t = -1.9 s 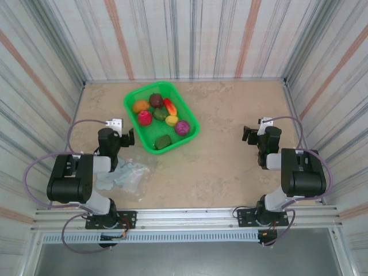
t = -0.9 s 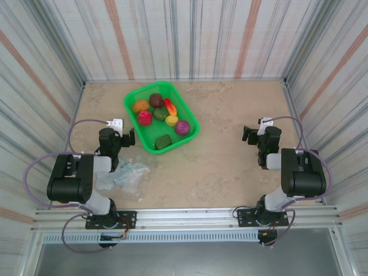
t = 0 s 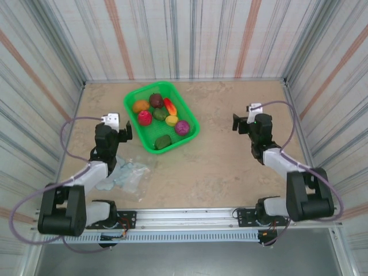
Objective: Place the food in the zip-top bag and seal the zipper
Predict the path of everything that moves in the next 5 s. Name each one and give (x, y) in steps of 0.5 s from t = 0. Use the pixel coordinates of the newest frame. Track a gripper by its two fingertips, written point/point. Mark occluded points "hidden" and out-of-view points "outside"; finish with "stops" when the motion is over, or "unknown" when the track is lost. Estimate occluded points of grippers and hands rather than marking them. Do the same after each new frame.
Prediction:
clear zip-top bag: (120, 169) (120, 169) (120, 169) (120, 169) (120, 169) (119, 169) (115, 170) (107, 161) (109, 140) (123, 139) (129, 142)
green plastic basket: (161, 117) (161, 117) (161, 117) (161, 117) (161, 117) (161, 117) (161, 117) (161, 117) (161, 117) (161, 117) (171, 123)
bright red fruit: (144, 118) (144, 118) (144, 118) (144, 118) (144, 118) (144, 118) (144, 118) (144, 118) (144, 118) (144, 118) (154, 122)
purple cabbage: (182, 128) (182, 128) (182, 128) (182, 128) (182, 128) (182, 128) (182, 128) (182, 128) (182, 128) (182, 128) (192, 133)
dark red apple: (156, 101) (156, 101) (156, 101) (156, 101) (156, 101) (156, 101) (156, 101) (156, 101) (156, 101) (156, 101) (166, 105)
orange fruit: (141, 106) (141, 106) (141, 106) (141, 106) (141, 106) (141, 106) (141, 106) (141, 106) (141, 106) (141, 106) (150, 111)
red-orange mango: (170, 107) (170, 107) (170, 107) (170, 107) (170, 107) (170, 107) (170, 107) (170, 107) (170, 107) (170, 107) (180, 112)
small round green fruit: (160, 114) (160, 114) (160, 114) (160, 114) (160, 114) (160, 114) (160, 114) (160, 114) (160, 114) (160, 114) (170, 118)
yellow lemon: (171, 121) (171, 121) (171, 121) (171, 121) (171, 121) (171, 121) (171, 121) (171, 121) (171, 121) (171, 121) (181, 125)
dark green avocado: (163, 142) (163, 142) (163, 142) (163, 142) (163, 142) (163, 142) (163, 142) (163, 142) (163, 142) (163, 142) (173, 148)
robot's left gripper: (107, 122)/(128, 122) (102, 117)/(125, 115) (93, 166)/(111, 149) (93, 174)/(93, 156) (90, 172)/(84, 155) (92, 169)/(88, 156) (93, 164)/(92, 160) (90, 140)/(90, 139) (99, 111)/(99, 111) (126, 121)/(126, 121) (134, 129)/(134, 130)
robot's right gripper: (234, 115)/(254, 113) (214, 113)/(235, 104) (207, 142)/(225, 140) (213, 134)/(232, 137) (209, 139)/(229, 140) (212, 140)/(233, 139) (213, 138)/(233, 136) (216, 137)/(236, 135) (202, 135)/(222, 131) (194, 124)/(211, 123) (202, 133)/(216, 132)

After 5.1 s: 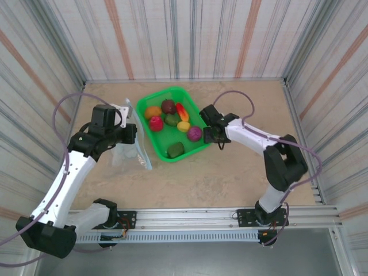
clear zip-top bag: (129, 143) (148, 145) (158, 148) (158, 151) (160, 154) (165, 152) (163, 153) (161, 152) stops
green plastic basket: (174, 124) (195, 134) (204, 139) stops
bright red fruit: (156, 124) (176, 134) (184, 138) stops
purple cabbage: (194, 134) (217, 146) (227, 151) stops
dark red apple: (168, 106) (188, 115) (195, 119) (195, 119) (195, 119) (195, 119) (195, 119) hidden hidden hidden hidden
orange fruit: (152, 112) (172, 122) (179, 125) stops
red-orange mango: (182, 113) (202, 122) (210, 125) hidden hidden hidden hidden hidden hidden hidden hidden
small round green fruit: (172, 120) (192, 129) (201, 133) hidden hidden hidden hidden hidden hidden hidden hidden
yellow lemon: (183, 126) (205, 137) hidden (214, 141) stops
dark green avocado: (175, 150) (198, 162) (206, 167) stops
robot's left gripper: (136, 130)/(136, 130) (160, 133)/(160, 133) (170, 135)/(170, 135) (169, 140)/(169, 140) (168, 143)/(168, 143) (156, 141)/(166, 144) (160, 139)/(170, 141) (160, 140)/(166, 141) (169, 147)/(174, 148) (166, 141)/(167, 142) (166, 141)/(169, 142)
robot's right gripper: (209, 138)/(223, 137) (241, 153)/(256, 156) (207, 145)/(221, 144) (174, 131)/(184, 130) (174, 133)/(178, 133) (178, 132)/(178, 132) (178, 132)/(178, 132) (172, 129)/(172, 129) stops

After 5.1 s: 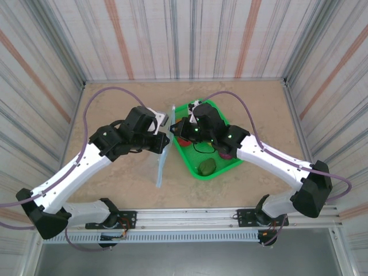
clear zip-top bag: (159, 151) (160, 149) (155, 147) (154, 148) (153, 148) (151, 147) (147, 146) (147, 144) (147, 144) (149, 143) (154, 142)
bright red fruit: (184, 138) (184, 138) (184, 138) (184, 138) (184, 138) (184, 138) (184, 138) (184, 138) (186, 137) (179, 131) (166, 120)
robot's left gripper: (166, 141)/(168, 141) (153, 135)/(153, 135) (146, 133)/(147, 133) (140, 130)/(141, 130) (138, 135)/(138, 135) (144, 130)/(145, 130) (146, 133)/(146, 133) (145, 130)/(145, 130) (145, 130)/(145, 130) (147, 131)/(147, 131) (149, 127)/(149, 127)
robot's right gripper: (170, 129)/(170, 129) (180, 131)/(180, 131) (172, 132)/(182, 132) (167, 144)/(177, 141) (165, 141)/(177, 138) (182, 132)/(195, 130) (191, 141)/(203, 141) (179, 139)/(192, 140) (180, 138)/(191, 139) (187, 127)/(198, 128) (162, 126)/(173, 124)

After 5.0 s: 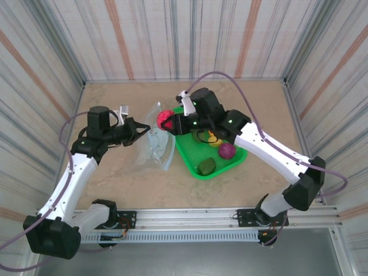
bright red fruit: (166, 120) (155, 141) (140, 163) (139, 163) (139, 163) (140, 163) (140, 163) (140, 164) (140, 164) (141, 164) (146, 160)
robot's left gripper: (149, 128)/(149, 128) (147, 124)/(147, 124) (145, 125)/(145, 125) (142, 129)/(143, 129) (142, 131)/(142, 130) (141, 134)/(147, 130) (146, 138)/(150, 136) (149, 137)/(152, 136) (153, 135)/(153, 135) (156, 138)/(157, 137) (148, 134)/(149, 134)
robot's right gripper: (163, 125)/(174, 123) (157, 139)/(171, 134) (158, 140)/(174, 134) (164, 133)/(176, 129) (167, 133)/(176, 131) (165, 131)/(166, 131) (164, 129)/(165, 129) (163, 131)/(163, 131) (163, 131)/(163, 131) (163, 132)/(163, 132) (171, 130)/(171, 130)

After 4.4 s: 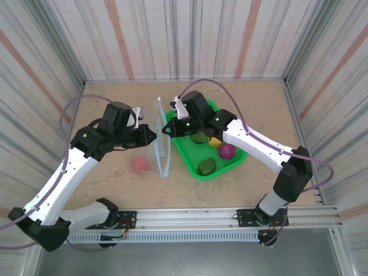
clear zip-top bag: (156, 144) (157, 141) (158, 137) (158, 136) (157, 136) (155, 135) (153, 134) (152, 134) (153, 145) (156, 149) (158, 149)
bright red fruit: (140, 164) (145, 161) (149, 158) (149, 157) (148, 156) (149, 157) (149, 157) (150, 162) (149, 174) (148, 177) (149, 178)
purple cabbage: (227, 151) (227, 151) (227, 151) (227, 151) (227, 151) (227, 151) (227, 151) (227, 151) (227, 151) (222, 151) (223, 143)
robot's left gripper: (154, 137)/(156, 136) (151, 136)/(151, 136) (131, 135)/(131, 135) (132, 132)/(133, 132) (136, 133)/(137, 133) (135, 131)/(135, 131) (144, 126)/(144, 126) (140, 125)/(140, 125) (139, 138)/(139, 138) (147, 143)/(147, 143) (149, 140)/(149, 140)
robot's right gripper: (163, 132)/(163, 132) (168, 131)/(169, 131) (185, 125)/(185, 125) (181, 127)/(181, 127) (177, 128)/(179, 127) (175, 124)/(187, 121) (199, 134)/(211, 132) (216, 144)/(235, 145) (216, 147)/(237, 148) (214, 149)/(230, 151) (218, 139)/(233, 141)

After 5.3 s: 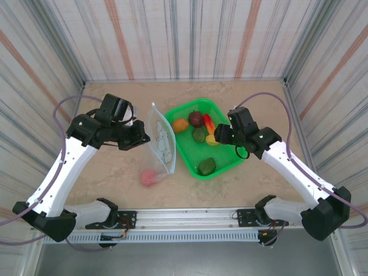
bright red fruit: (149, 178) (149, 178) (149, 178) (145, 174) (143, 173) stops
purple cabbage: (225, 134) (187, 134) (161, 141) (154, 157) (151, 159) stops
dark red apple: (195, 119) hidden (195, 119) (195, 119) (195, 119) (196, 119) (196, 119) (196, 119) (197, 115) (198, 110) (181, 123)
robot's left gripper: (149, 140)/(149, 140) (148, 140)/(148, 140) (148, 140)/(148, 139) (145, 138)/(145, 138) (142, 139)/(142, 139) (139, 140)/(140, 140) (141, 140)/(141, 140) (142, 140)/(142, 140) stops
robot's right gripper: (216, 132)/(230, 135) (182, 129)/(196, 126) (153, 144)/(167, 137) (152, 148)/(171, 138) (171, 135)/(190, 126) (200, 128)/(218, 129) (191, 119)/(206, 118) (190, 119)/(204, 118) (189, 121)/(201, 120) (193, 111)/(204, 111) (186, 119)/(197, 116)

